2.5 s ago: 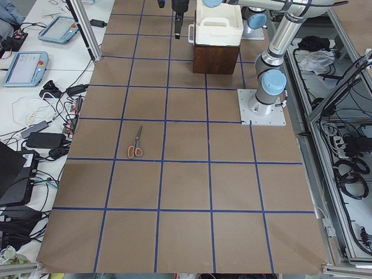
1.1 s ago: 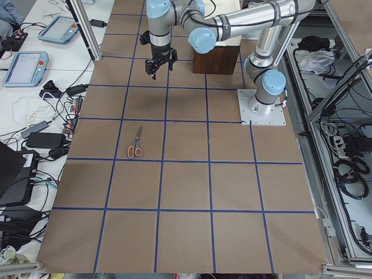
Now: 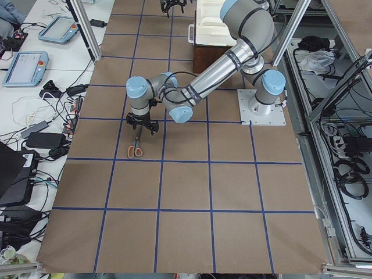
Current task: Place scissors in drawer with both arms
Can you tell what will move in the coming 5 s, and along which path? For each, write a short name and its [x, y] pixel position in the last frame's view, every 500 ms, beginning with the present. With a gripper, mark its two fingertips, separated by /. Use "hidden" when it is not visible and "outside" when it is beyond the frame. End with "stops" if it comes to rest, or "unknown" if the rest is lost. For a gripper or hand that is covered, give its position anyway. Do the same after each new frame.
orange-handled scissors: [136, 144] [136, 144] [136, 144] [136, 144] [136, 144] [136, 144] [137, 144] [136, 138] [138, 123] [144, 102] [151, 81]
wooden drawer with white handle: [208, 37] [208, 37] [208, 37] [208, 37] [208, 37] [208, 37] [208, 37] [208, 37] [207, 37] [203, 37] [200, 37]
robot's left gripper: [136, 131]/[152, 136] [133, 137]/[149, 141] [131, 141]/[148, 142] [130, 143]/[146, 144] [130, 143]/[146, 144] [132, 143]/[145, 144] [135, 143]/[141, 144] [135, 137]/[140, 138] [138, 114]/[144, 115] [147, 87]/[153, 87] [150, 79]/[156, 80]
robot's right gripper: [170, 21]/[183, 17] [173, 31]/[186, 27] [175, 36]/[188, 32] [178, 37]/[190, 32] [179, 37]/[192, 32] [181, 39]/[193, 33] [181, 41]/[193, 35] [181, 42]/[193, 37] [179, 44]/[190, 38] [173, 43]/[186, 38] [170, 40]/[182, 36]

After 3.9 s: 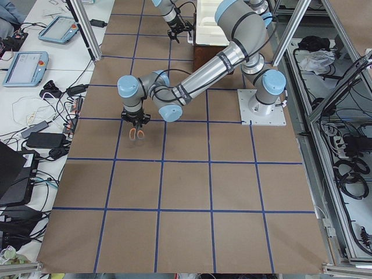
orange-handled scissors: [137, 126] [144, 105] [150, 84] [155, 70] [156, 65] stops
wooden drawer with white handle: [208, 37] [204, 37] [200, 37] [196, 37] [194, 37] [192, 37] [191, 37] [190, 37] [188, 37] [186, 37] [184, 37]
robot's left gripper: [137, 119]/[143, 119] [146, 90]/[152, 90] [149, 80]/[156, 81] [153, 69]/[159, 69] [155, 66]/[161, 66] stops
robot's right gripper: [180, 43]/[191, 38] [174, 43]/[186, 39] [170, 41]/[182, 36] [167, 38]/[179, 34] [164, 38]/[177, 33] [163, 38]/[175, 34] [161, 38]/[173, 34] [159, 38]/[172, 34] [157, 39]/[169, 34] [156, 38]/[168, 34] [153, 37]/[165, 33]

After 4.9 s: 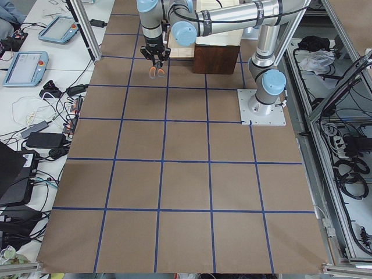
orange-handled scissors: [157, 65] [157, 66] [158, 66] [158, 67] [158, 67] [158, 67] [158, 67] [159, 67] [159, 67] [159, 67] [162, 58]

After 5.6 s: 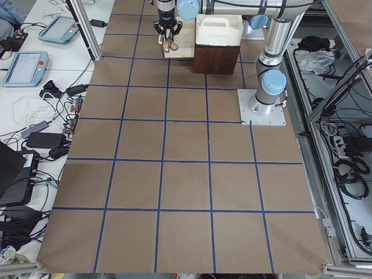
orange-handled scissors: [170, 40] [173, 35] [176, 32] [178, 33] [179, 35] [180, 37] [181, 39] [182, 40] stops
robot's left gripper: [167, 41]/[173, 41] [174, 32]/[179, 32] [171, 32]/[176, 32] [174, 33]/[179, 33] [178, 36]/[183, 36] [179, 39]/[184, 38] [179, 39]/[183, 39] [180, 41]/[185, 40] [178, 41]/[187, 40] [175, 34]/[188, 33] [170, 20]/[186, 18]
robot's right gripper: [154, 6]/outside outside outside outside outside outside outside outside outside stops

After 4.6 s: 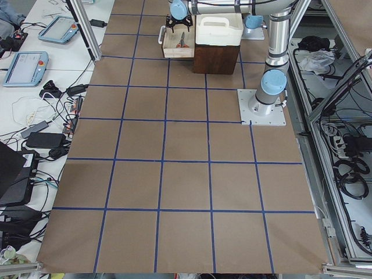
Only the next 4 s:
robot's left gripper: [174, 30]/[188, 29] [168, 21]/[184, 18] [170, 35]/[181, 25] [180, 43]/[183, 30] [182, 46]/[183, 34] [184, 44]/[184, 33] [181, 41]/[182, 31] stops

